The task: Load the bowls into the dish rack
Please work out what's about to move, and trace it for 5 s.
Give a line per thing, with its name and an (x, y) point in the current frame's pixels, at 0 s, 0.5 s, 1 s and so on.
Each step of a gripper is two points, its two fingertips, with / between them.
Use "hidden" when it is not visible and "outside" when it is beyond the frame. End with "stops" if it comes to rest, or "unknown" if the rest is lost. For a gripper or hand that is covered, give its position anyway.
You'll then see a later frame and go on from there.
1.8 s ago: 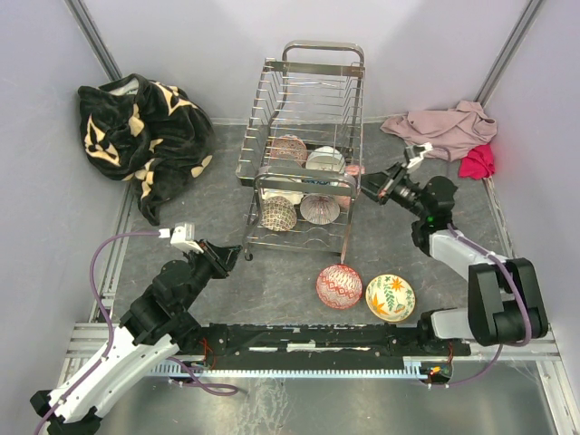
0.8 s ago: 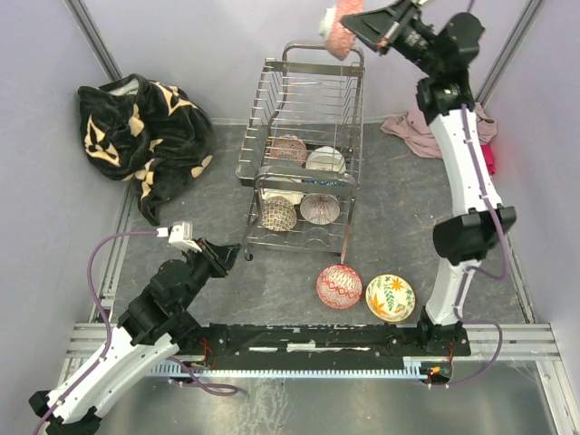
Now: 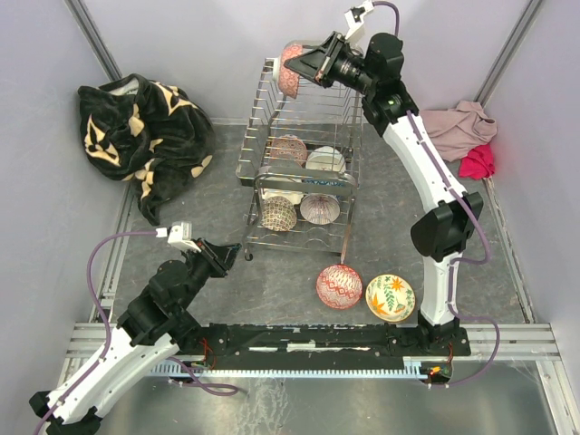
pink patterned bowl: (289, 71) (294, 70) (305, 71) (323, 73) (342, 75) (350, 78) (355, 80) (355, 81) (352, 78) (347, 72) (338, 67)
robot's right gripper: (288, 63)/(288, 63) (294, 63)/(294, 63) (302, 64)/(302, 64) (330, 63)/(330, 64) (350, 69)/(351, 72) (356, 80)/(360, 87) (367, 95)/(376, 102) (374, 87)/(384, 95) (367, 71)/(374, 78) (358, 68)/(358, 68) (344, 60)/(344, 60)

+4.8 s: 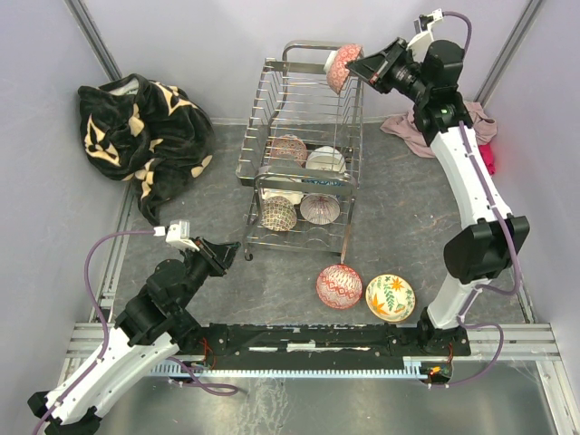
pink patterned bowl: (343, 68) (316, 68) (292, 70) (297, 74) (306, 81) (318, 87) (323, 90) stops
robot's left gripper: (235, 242)/(238, 242) (235, 242)/(237, 242) (234, 242)/(237, 241) (233, 241)/(236, 241) (233, 241)/(236, 241) (233, 242)/(236, 242) (224, 237)/(232, 236) (210, 239)/(230, 236) stops
robot's right gripper: (351, 64)/(351, 64) (327, 59)/(327, 59) (305, 63)/(305, 63) (309, 72)/(309, 73) (318, 81)/(324, 86) (337, 78)/(348, 81) (359, 85)/(372, 86) (380, 217)/(392, 217) (358, 267)/(366, 268) (328, 308)/(338, 303) (318, 302)/(329, 295)

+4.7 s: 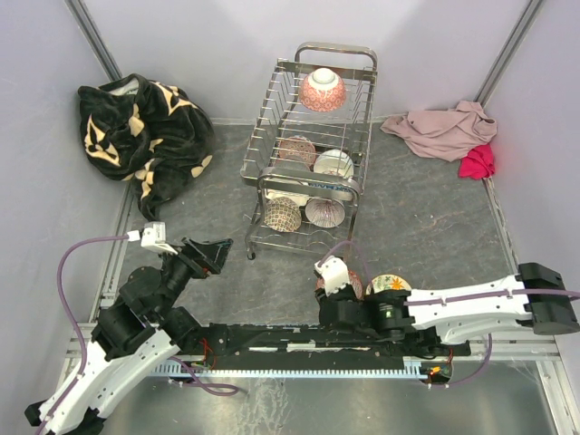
green-patterned white bowl with red interior: (339, 289) (340, 288) (338, 274) (337, 259) (335, 218) (333, 151) (331, 83) (304, 79) (297, 95) (308, 106) (316, 112)
robot's right gripper: (322, 306)/(332, 300) (318, 304)/(327, 298) (319, 301)/(319, 301) (310, 302)/(310, 302) (386, 168)/(386, 168) (345, 94)/(345, 94) (323, 52)/(323, 52) (294, 71)/(294, 71) (295, 86)/(295, 86) (313, 97)/(313, 97) (326, 100)/(326, 100)

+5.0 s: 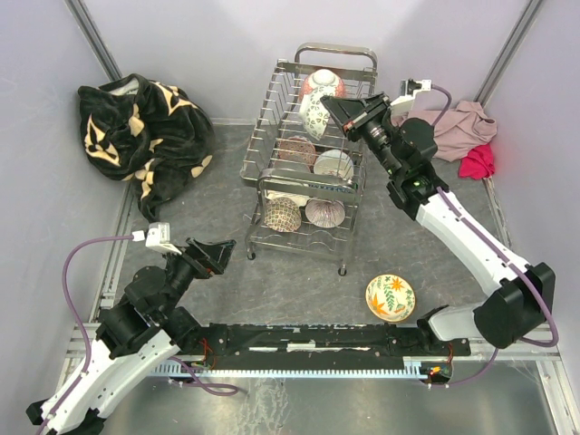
pink patterned bowl: (323, 90) (323, 90) (323, 90) (323, 90) (323, 90) (325, 92) (331, 94) stops
green-patterned white bowl with red interior: (315, 112) (333, 112) (313, 110) (301, 108) (300, 109) (300, 113) (308, 117) (312, 122) (316, 134) stops
two-tier metal dish rack: (310, 157) (310, 157) (310, 157) (310, 157) (310, 157) (312, 158) (318, 162) (323, 164) stops
robot's left gripper: (212, 242)/(233, 239) (212, 242)/(233, 239) (213, 242)/(233, 239) (214, 242)/(234, 239) (214, 241)/(233, 239) (213, 241)/(233, 239) (214, 242)/(233, 240) (215, 242)/(235, 240) (218, 243)/(237, 240) (223, 241)/(244, 238) (225, 238)/(248, 234)
robot's right gripper: (325, 100)/(325, 100) (342, 104)/(342, 104) (317, 99)/(317, 99) (307, 97)/(307, 97) (307, 103)/(308, 108) (309, 109)/(312, 114) (320, 119)/(329, 126) (320, 124)/(336, 130) (324, 138)/(343, 138) (320, 164)/(335, 160) (310, 167)/(325, 163)

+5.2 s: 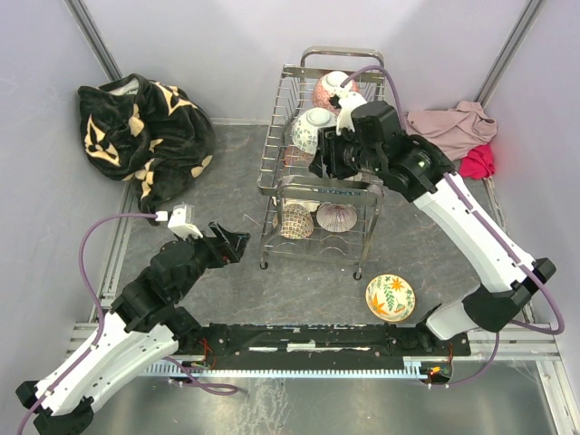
pink patterned bowl: (334, 92) (334, 92) (337, 93) (339, 93) (340, 93) (340, 93) (328, 98) (324, 100) (321, 102) (324, 106) (337, 114)
green-patterned white bowl with red interior: (315, 130) (314, 131) (316, 129) (317, 127) (317, 127) (317, 127) (295, 128) (289, 128) (284, 129) (288, 135) (304, 147)
two-tier metal dish rack: (323, 161) (323, 161) (323, 161) (323, 161) (323, 161) (323, 161) (301, 163) (296, 163) (291, 164) (294, 169) (310, 179)
robot's left gripper: (224, 238)/(247, 233) (223, 238)/(246, 234) (223, 238)/(246, 234) (221, 236)/(244, 232) (214, 235)/(237, 231) (214, 239)/(238, 235) (219, 242)/(245, 237) (202, 238)/(228, 231) (193, 235)/(219, 226) (188, 235)/(212, 226) (182, 240)/(204, 236)
robot's right gripper: (312, 165)/(328, 161) (319, 141)/(335, 138) (321, 138)/(338, 136) (343, 132)/(362, 129) (399, 178)/(417, 178) (373, 235)/(385, 233) (335, 239)/(346, 237) (296, 249)/(306, 245) (284, 249)/(295, 244) (315, 246)/(329, 241) (352, 263)/(368, 259)

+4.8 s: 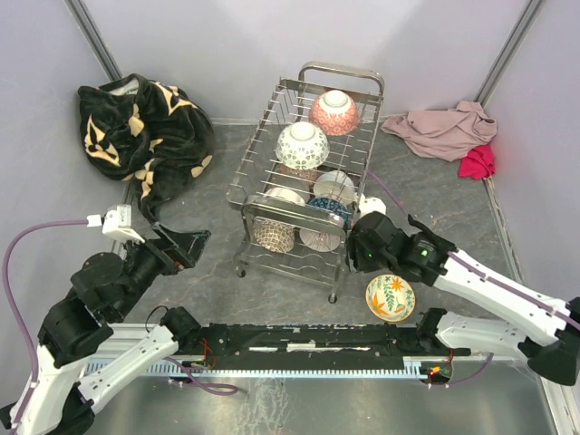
yellow floral bowl: (391, 297) (391, 297) (391, 297) (391, 297) (391, 297) (391, 297) (391, 295) (390, 283) (385, 277) stops
robot's left gripper: (185, 236)/(208, 230) (185, 247)/(207, 242) (193, 238)/(219, 233) (196, 232)/(223, 227) (197, 234)/(224, 230) (198, 236)/(226, 231) (199, 235)/(227, 231) (200, 236)/(227, 232) (200, 236)/(228, 232) (210, 245)/(237, 240) (224, 246)/(247, 242)
robot's right gripper: (347, 260)/(363, 256) (342, 256)/(359, 252) (333, 253)/(349, 251) (361, 254)/(378, 255) (372, 268)/(389, 271) (366, 279)/(383, 282) (358, 287)/(375, 289) (367, 280)/(369, 280) (367, 272)/(367, 272) (360, 267)/(360, 267) (361, 271)/(365, 271)

